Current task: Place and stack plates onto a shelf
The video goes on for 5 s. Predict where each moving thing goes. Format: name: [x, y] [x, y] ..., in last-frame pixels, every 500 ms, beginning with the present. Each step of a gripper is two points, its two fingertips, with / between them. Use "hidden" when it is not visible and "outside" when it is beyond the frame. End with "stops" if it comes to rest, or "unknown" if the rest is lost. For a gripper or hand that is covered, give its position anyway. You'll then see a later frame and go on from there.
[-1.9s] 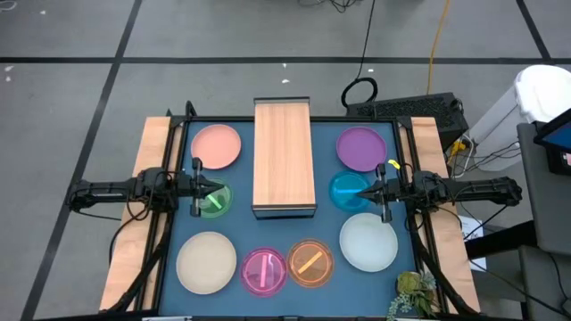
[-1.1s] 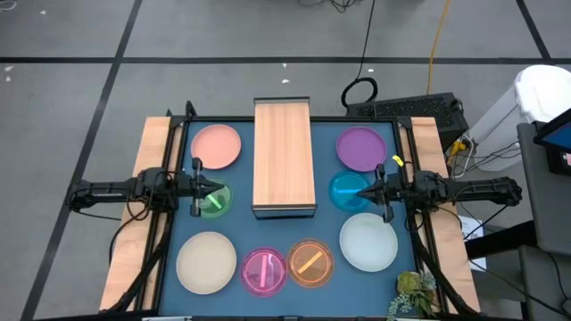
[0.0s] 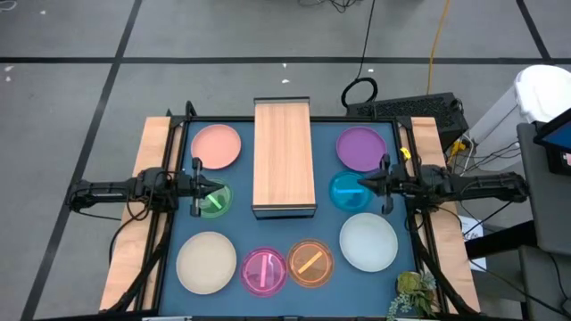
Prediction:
robot's left gripper: [224, 187]/[224, 187] [223, 186]/[223, 186] [223, 186]/[223, 186] [222, 174]/[222, 174] [227, 168]/[227, 168] [237, 192]/[237, 192] [238, 195]/[238, 195] [239, 195]/[239, 195] [239, 195]/[239, 195] [240, 191]/[240, 191] [241, 189]/[241, 189]
robot's right gripper: [357, 181]/[357, 181] [355, 171]/[355, 171] [351, 162]/[351, 162] [353, 176]/[353, 176] [354, 193]/[354, 193] [343, 210]/[343, 210] [339, 226]/[339, 226] [343, 233]/[343, 233] [345, 252]/[345, 252] [346, 259]/[346, 259] [341, 259]/[346, 256]

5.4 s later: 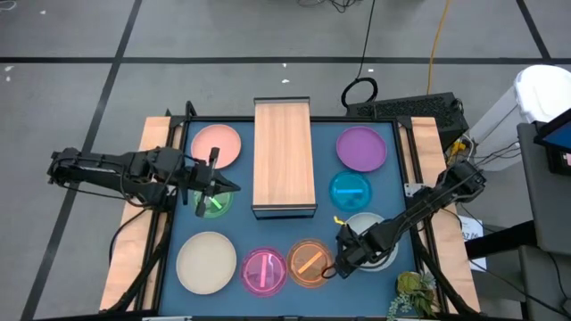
pale blue plate: [369, 242] [372, 240] [372, 241] [372, 241] [371, 241] [366, 236] [353, 214] [327, 171] [302, 128] [281, 92] [278, 89]
robot's right gripper: [347, 263]/[352, 258] [352, 263]/[353, 262] [358, 265]/[358, 265] [368, 267]/[368, 267] [368, 267]/[368, 267] [362, 265]/[362, 265] [357, 244]/[357, 244] [336, 200]/[336, 200] [306, 159]/[306, 159] [288, 124]/[288, 124] [285, 117]/[285, 117]

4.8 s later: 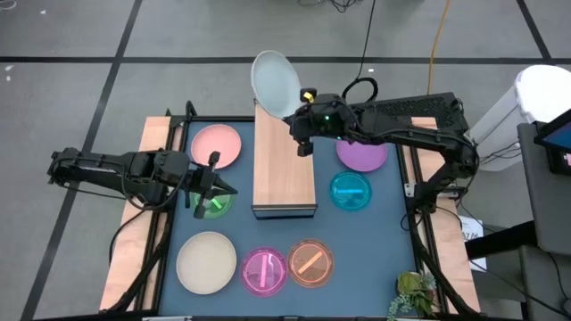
pale blue plate: [277, 86] [277, 98] [276, 111] [280, 115] [282, 117] [281, 119] stops
robot's left gripper: [238, 193]/[238, 193] [238, 193]/[238, 193] [238, 193]/[238, 193] [238, 192]/[238, 192] [238, 192]/[238, 192] [238, 192]/[238, 192] [238, 192]/[238, 192] [238, 192]/[238, 192] [238, 188]/[238, 188] [229, 180]/[229, 180] [219, 203]/[219, 204]
robot's right gripper: [283, 117]/[283, 117] [287, 126]/[287, 126] [281, 137]/[281, 137] [286, 141]/[286, 141] [287, 146]/[287, 146] [287, 146]/[287, 146] [288, 144]/[288, 140] [287, 151]/[287, 147] [299, 178]/[298, 174] [332, 193]/[332, 188] [338, 197]/[338, 193]

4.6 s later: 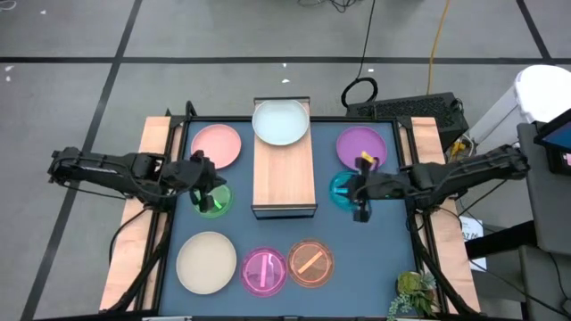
translucent green plate: [212, 198] [212, 198] [212, 198] [212, 198] [212, 198] [215, 196] [217, 194] [220, 193] [222, 192] [221, 182] [238, 170]
robot's left gripper: [227, 183]/[227, 183] [219, 206]/[220, 210] [220, 211]/[221, 219] [221, 210]/[223, 218] [220, 211]/[221, 218] [221, 214]/[221, 214] [224, 215]/[224, 215] [224, 213]/[224, 213] [223, 211]/[223, 211] [221, 201]/[221, 201] [235, 193]/[235, 193]

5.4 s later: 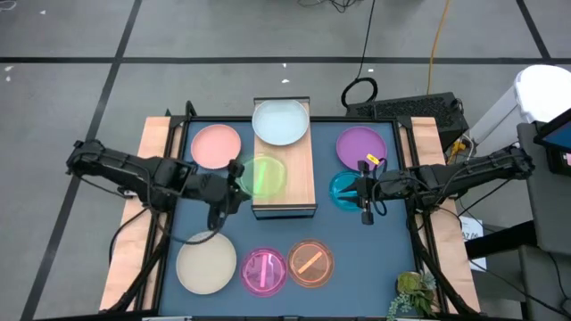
translucent green plate: [263, 177] [275, 179] [280, 179] stops
robot's left gripper: [251, 197]/[251, 197] [260, 197]/[260, 197] [270, 195]/[270, 195] [274, 193]/[273, 195] [275, 193]/[274, 196] [280, 171]/[279, 174] [275, 141]/[276, 143] [262, 135]/[263, 138] [254, 157]/[255, 160] [257, 163]/[258, 166] [258, 164]/[259, 166]
robot's right gripper: [337, 198]/[337, 194] [337, 198]/[337, 194] [337, 198]/[337, 194] [337, 198]/[337, 194] [337, 198]/[337, 194] [327, 185]/[327, 183] [310, 175]/[310, 175] stops

